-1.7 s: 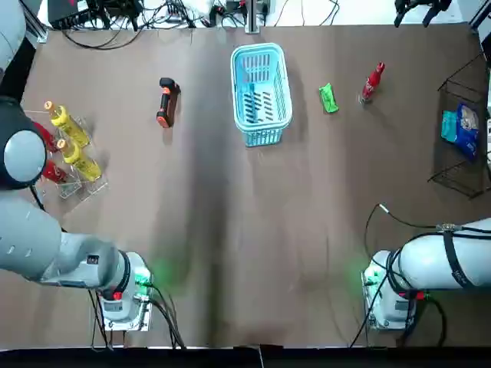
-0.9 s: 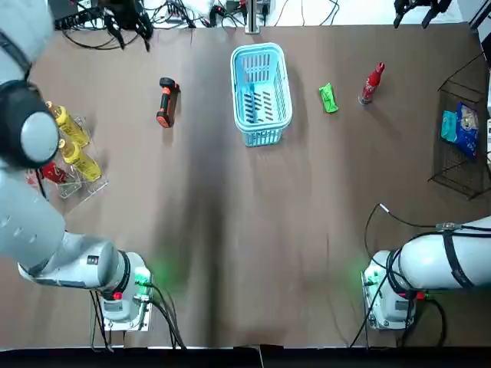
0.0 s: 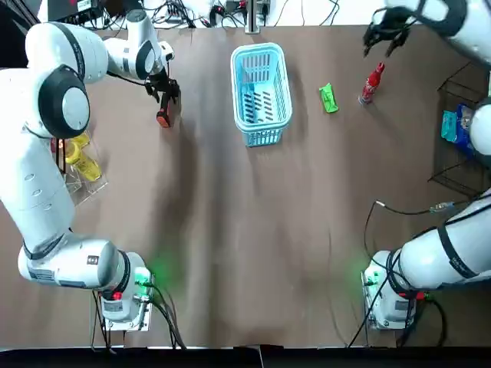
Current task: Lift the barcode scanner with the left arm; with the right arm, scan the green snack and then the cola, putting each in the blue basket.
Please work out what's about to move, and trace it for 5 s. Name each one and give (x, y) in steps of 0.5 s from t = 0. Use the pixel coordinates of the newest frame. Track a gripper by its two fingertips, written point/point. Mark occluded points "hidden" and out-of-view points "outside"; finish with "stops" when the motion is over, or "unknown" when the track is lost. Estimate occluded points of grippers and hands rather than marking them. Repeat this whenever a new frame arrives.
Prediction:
black and orange barcode scanner: (167, 101) (167, 101) (166, 101) (165, 99) (157, 67) (166, 46) (191, 41) (204, 37) (216, 33) (229, 29) (238, 35)
green snack packet: (328, 98) (328, 98) (328, 98) (328, 98) (328, 98) (328, 99) (328, 102) (314, 82) (299, 58) (267, 56) (259, 52)
left gripper: (158, 102)/(176, 103) (157, 102)/(172, 103) (158, 102)/(170, 103) (159, 99)/(168, 101) (150, 67)/(162, 69) (156, 46)/(170, 46) (179, 43)/(192, 41) (191, 39)/(205, 36) (201, 35)/(216, 31) (213, 33)/(229, 29) (224, 40)/(239, 36)
right gripper: (365, 56)/(387, 57) (334, 81)/(354, 80) (328, 89)/(347, 88) (324, 95)/(343, 94) (324, 98)/(340, 97) (324, 97)/(334, 98) (325, 99)/(332, 99) (313, 78)/(319, 78) (299, 52)/(305, 54) (268, 50)/(274, 52) (259, 44)/(265, 47)

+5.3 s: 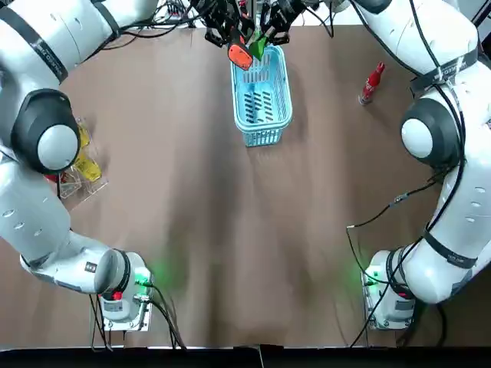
black and orange barcode scanner: (242, 40) (241, 40) (216, 40) (191, 44) (181, 48) (180, 51) stops
green snack packet: (258, 46) (258, 46) (258, 46) (261, 52) (262, 71) (256, 88) (256, 83) (259, 98) stops
left gripper: (229, 44)/(243, 41) (228, 44)/(242, 41) (204, 43)/(219, 41) (182, 45)/(196, 44) (172, 48)/(187, 49) (171, 51)/(186, 52) stops
right gripper: (258, 38)/(264, 41) (258, 38)/(264, 41) (258, 38)/(264, 41) (261, 45)/(267, 47) (261, 65)/(267, 66) (254, 83)/(259, 83) (253, 75)/(260, 76) (253, 71)/(270, 77) (302, 32)/(322, 42) (350, 34)/(372, 39) (370, 55)/(391, 56)

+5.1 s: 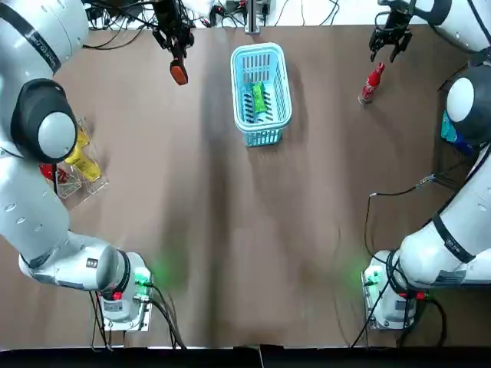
black and orange barcode scanner: (180, 53) (180, 53) (180, 53) (180, 53) (180, 54) (180, 54) (180, 54) (188, 47) (201, 45) (214, 43) (225, 44)
red cola bottle: (371, 84) (371, 84) (371, 84) (371, 84) (371, 84) (371, 85) (371, 87) (355, 75) (327, 67) (298, 59) (274, 55)
left gripper: (172, 54)/(186, 54) (172, 54)/(186, 54) (172, 54)/(186, 54) (172, 54)/(186, 54) (172, 55)/(187, 55) (173, 55)/(187, 56) (173, 55)/(187, 56) (178, 48)/(192, 47) (190, 47)/(203, 45) (202, 46)/(215, 43) (213, 48)/(225, 43)
right gripper: (372, 61)/(391, 62) (372, 70)/(387, 72) (372, 67)/(385, 68) (374, 71)/(384, 71) (374, 72)/(384, 72) (375, 72)/(384, 72) (376, 73)/(384, 73) (361, 56)/(370, 55) (333, 47)/(343, 46) (305, 39)/(315, 39) (281, 36)/(291, 35)

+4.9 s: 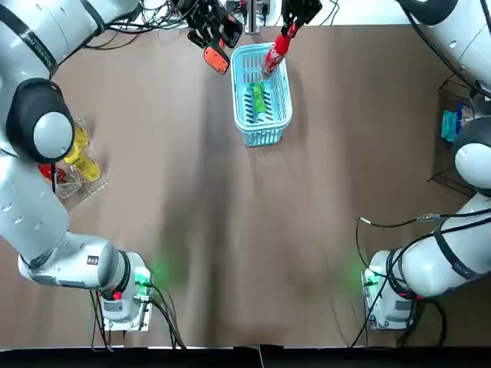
black and orange barcode scanner: (223, 42) (228, 48) (230, 56) (232, 61) (235, 65) (217, 63) (180, 67) (168, 78) (170, 87) (172, 95) (174, 100)
red cola bottle: (277, 53) (265, 60) (261, 62) (261, 62) (261, 61) (263, 61) (266, 74) (265, 94) (263, 104) stops
left gripper: (211, 46)/(223, 42) (217, 52)/(228, 47) (220, 58)/(231, 53) (222, 62)/(234, 58) (225, 66)/(236, 61) (208, 63)/(220, 61) (173, 68)/(185, 68) (163, 81)/(173, 82) (165, 90)/(175, 91) (165, 96)/(179, 97) (162, 92)/(180, 93)
right gripper: (284, 34)/(294, 33) (272, 42)/(282, 41) (268, 44)/(278, 43) (269, 44)/(278, 43) (269, 43)/(278, 42) (270, 43)/(279, 42) (271, 57)/(280, 56) (266, 80)/(274, 79) (261, 93)/(271, 93) (260, 96)/(270, 96) (259, 99)/(271, 99)

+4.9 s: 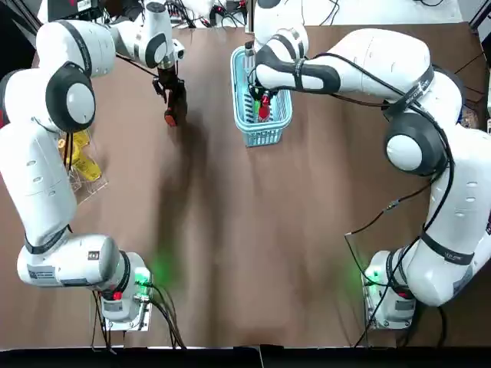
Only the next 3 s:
left gripper: (165, 100)/(182, 101) (152, 68)/(174, 69) (132, 36)/(159, 37) (109, 25)/(137, 24) (105, 25)/(135, 25) (107, 27)/(137, 27) (108, 28)/(139, 28)
right gripper: (260, 98)/(270, 98) (254, 100)/(273, 100) (251, 91)/(274, 92) (286, 52)/(311, 51) (333, 33)/(358, 28) (364, 29)/(390, 22) (379, 31)/(405, 23)

